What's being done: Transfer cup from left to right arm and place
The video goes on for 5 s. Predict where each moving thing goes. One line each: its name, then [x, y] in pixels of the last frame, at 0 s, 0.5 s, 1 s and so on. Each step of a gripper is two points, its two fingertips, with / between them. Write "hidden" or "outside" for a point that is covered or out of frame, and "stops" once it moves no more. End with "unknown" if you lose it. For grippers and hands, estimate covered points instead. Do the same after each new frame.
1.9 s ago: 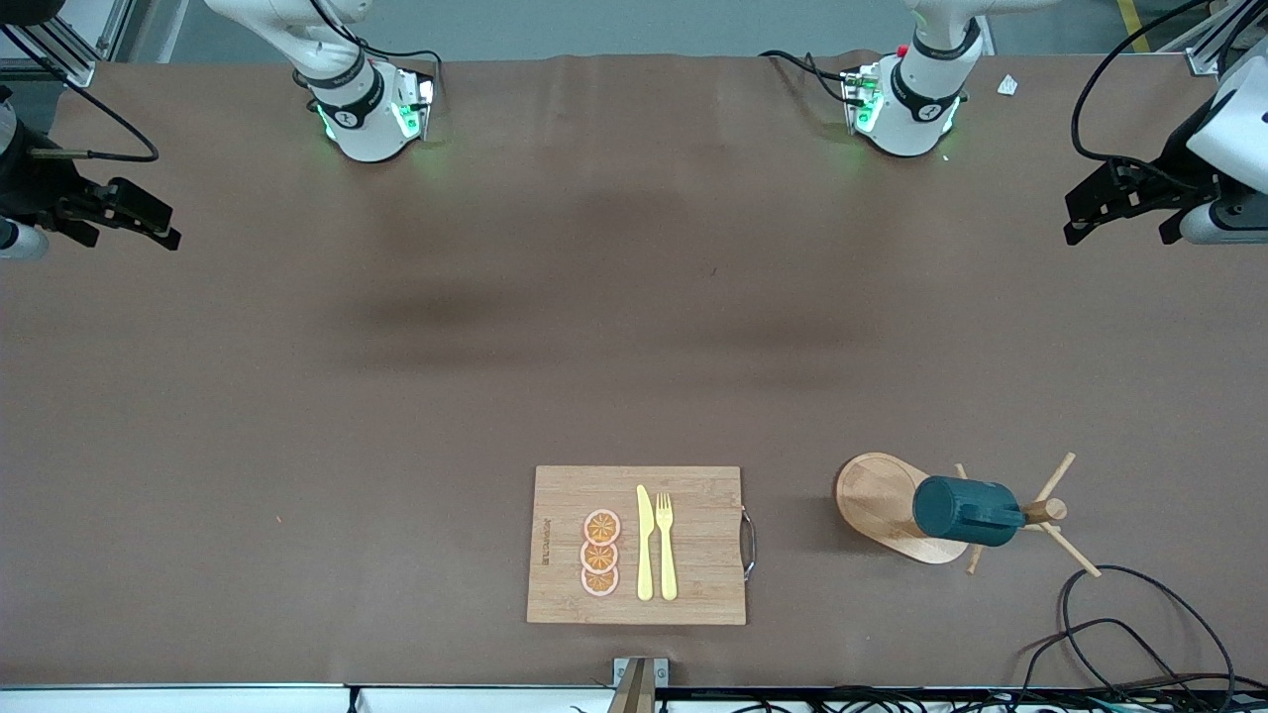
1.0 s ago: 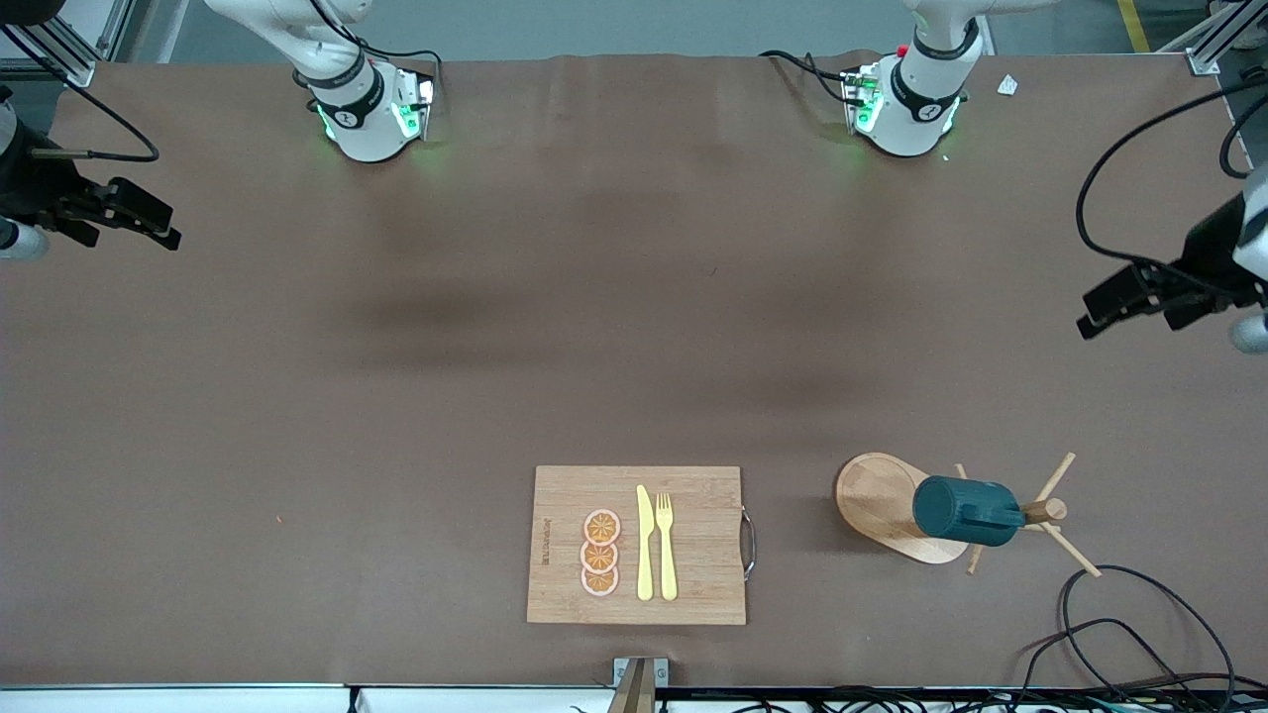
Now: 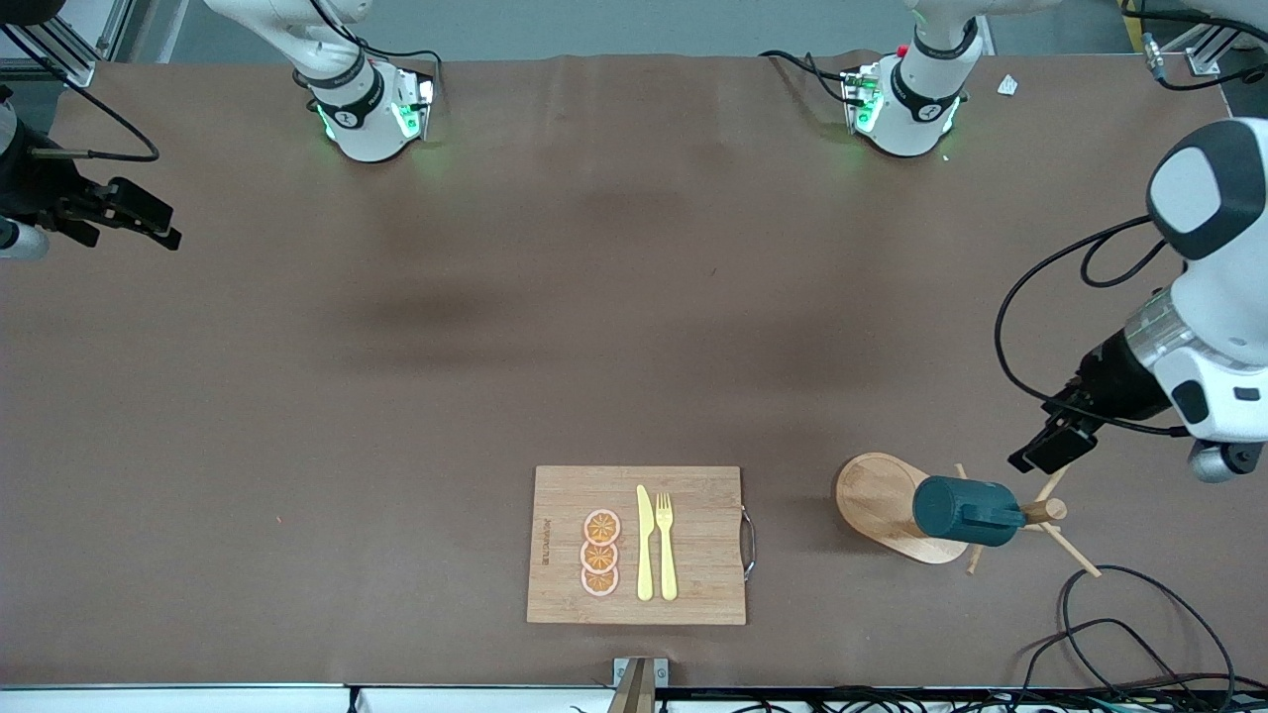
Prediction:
dark teal cup: [967, 511] [967, 511] [967, 511] [967, 511] [965, 516] [959, 517] [895, 497] [811, 471] [728, 444] [651, 404] [621, 381]
robot's left gripper: [1020, 464]/[1050, 415] [1007, 501]/[1008, 438] [1010, 528]/[1006, 464] [996, 537]/[991, 472] [980, 548]/[972, 485] [969, 545]/[962, 491] [943, 543]/[939, 489] [825, 502]/[846, 457] [700, 446]/[739, 414] [623, 404]/[665, 381] [595, 380]/[638, 364]

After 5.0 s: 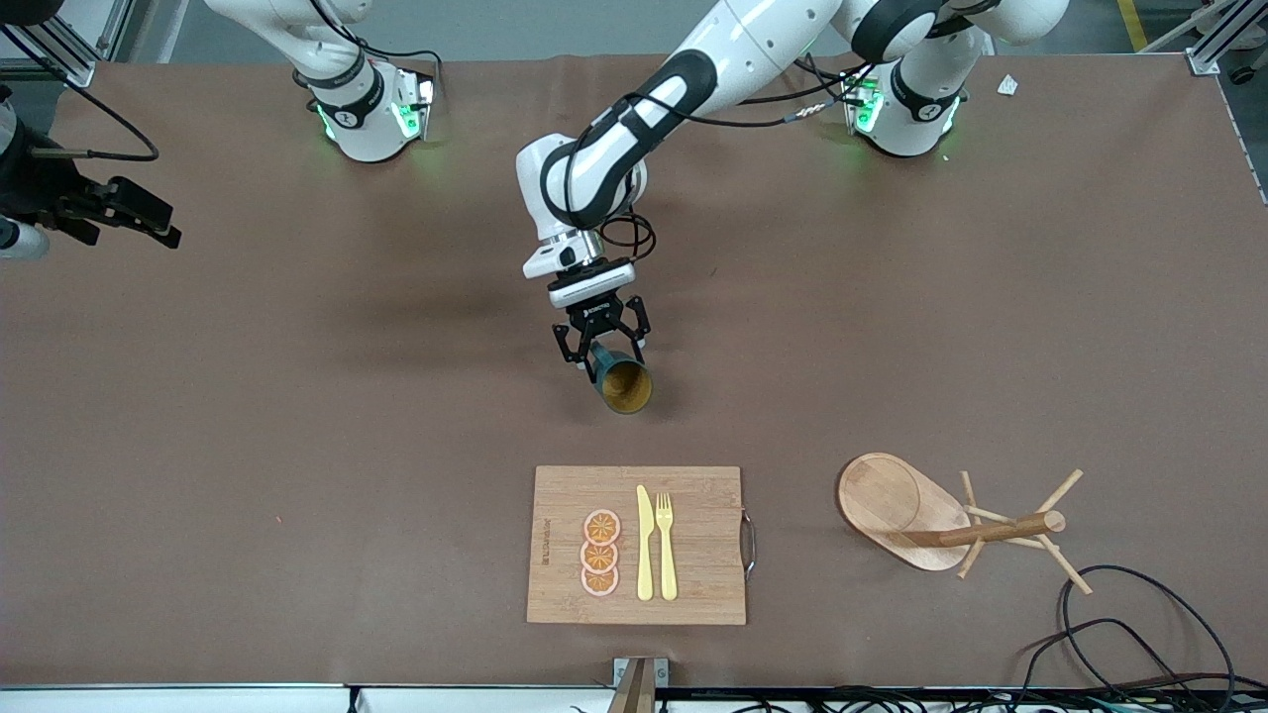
robot's left gripper: [595, 380]/[638, 364] [605, 398]/[647, 386] [595, 373]/[644, 358] [580, 324]/[627, 301] [616, 314]/[666, 277] [764, 371]/[822, 328] [919, 389]/[990, 357] [1082, 349]/[1164, 329] [1106, 278]/[1193, 268] [1090, 239]/[1177, 231] [1083, 239]/[1170, 232]
robot's right gripper: [100, 238]/[175, 241] [97, 239]/[171, 243] [110, 247]/[184, 249] [182, 257]/[249, 269] [301, 313]/[359, 331] [453, 333]/[505, 358] [515, 357]/[571, 375] [543, 353]/[600, 366] [567, 355]/[622, 363] [570, 367]/[624, 375] [577, 378]/[629, 386]

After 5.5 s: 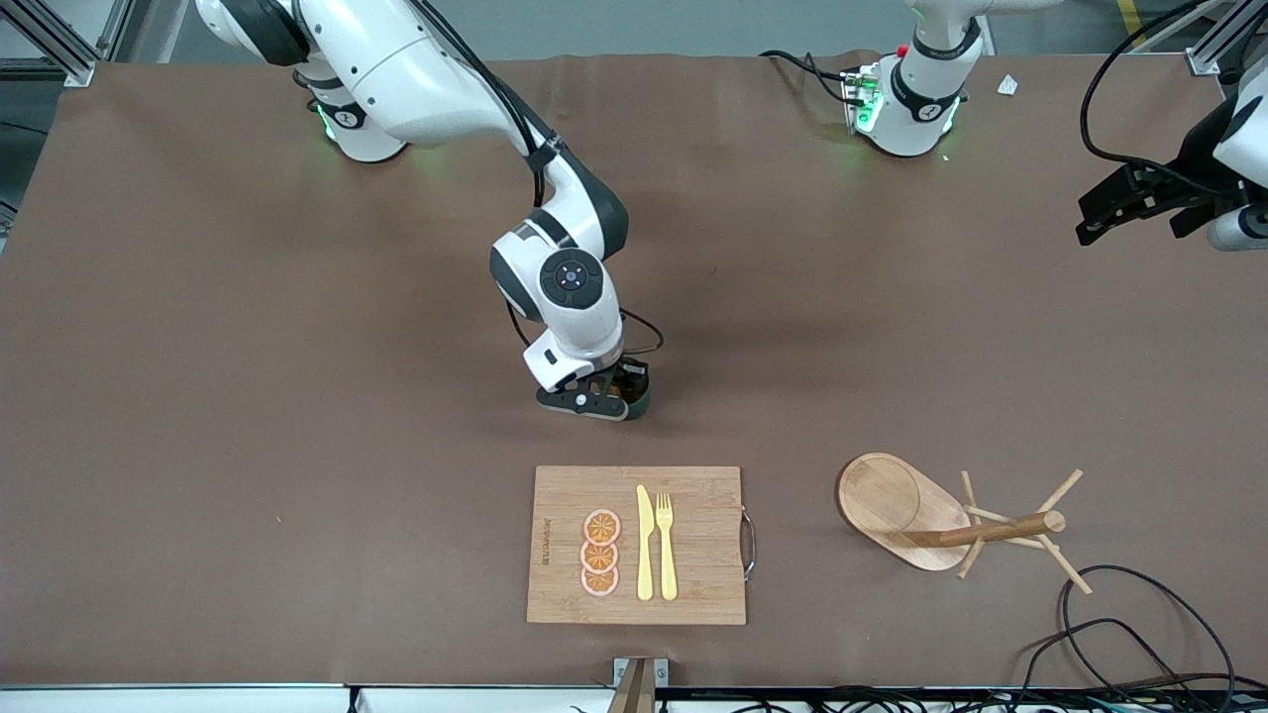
dark teal cup: [624, 386] [626, 386] [593, 386] [541, 385] [447, 381] [365, 374] [320, 369] [307, 371] stops
robot's left gripper: [1083, 238]/[1170, 231] [1088, 233]/[1176, 226] [1088, 233]/[1176, 226] [1088, 234]/[1176, 226] [1086, 236]/[1173, 229] [1083, 236]/[1170, 229] [1078, 236]/[1165, 230] [1058, 233]/[1145, 229] stops
robot's right gripper: [589, 384]/[623, 389] [599, 385]/[618, 388] [606, 388]/[609, 389] [559, 385]/[562, 385] [415, 388]/[418, 388] [333, 384]/[335, 383] [286, 384]/[288, 383] [279, 388]/[281, 386] [265, 396]/[286, 381] [188, 387]/[239, 360] [137, 332]/[197, 324]

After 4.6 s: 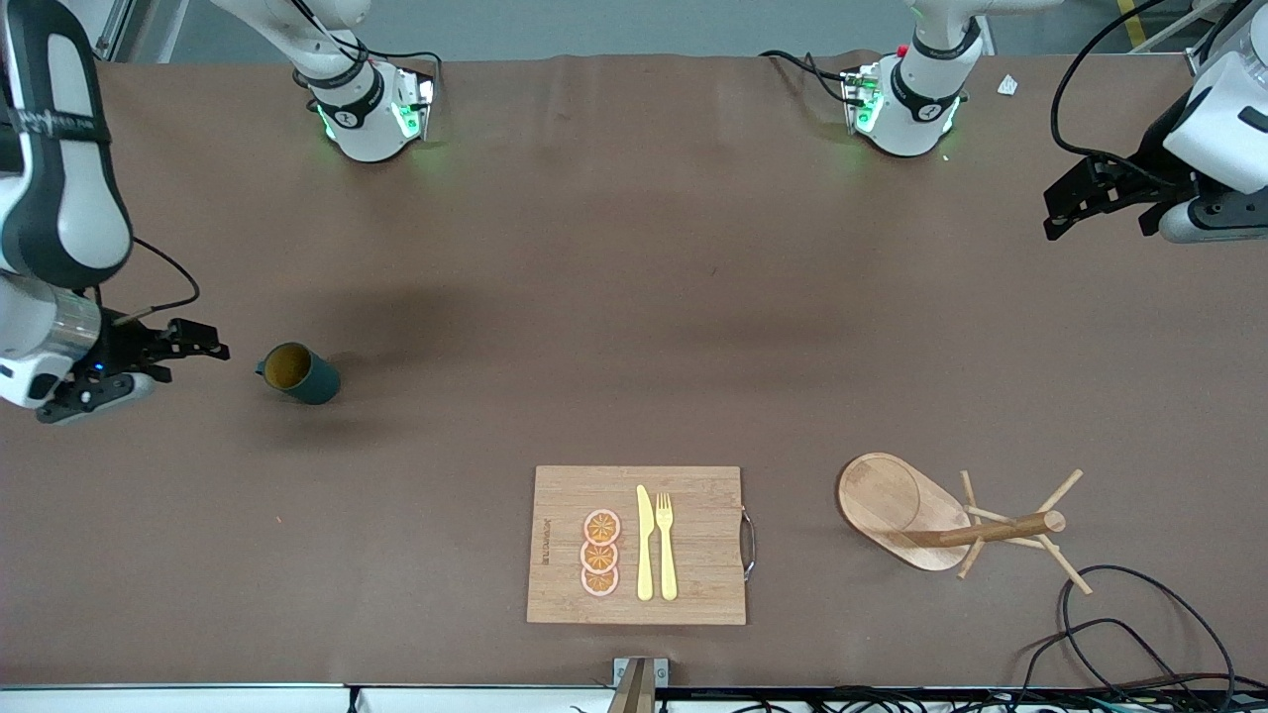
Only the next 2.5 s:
robot's left gripper: [1051, 233]/[1138, 229] [1051, 233]/[1138, 229] [1051, 233]/[1139, 229] [1047, 238]/[1139, 234] [1073, 245]/[1160, 238] [1083, 252]/[1171, 244]
robot's right gripper: [171, 374]/[224, 353] [120, 311]/[182, 305] [103, 260]/[176, 261] [129, 218]/[205, 217] [146, 213]/[220, 212] [146, 212]/[220, 212]

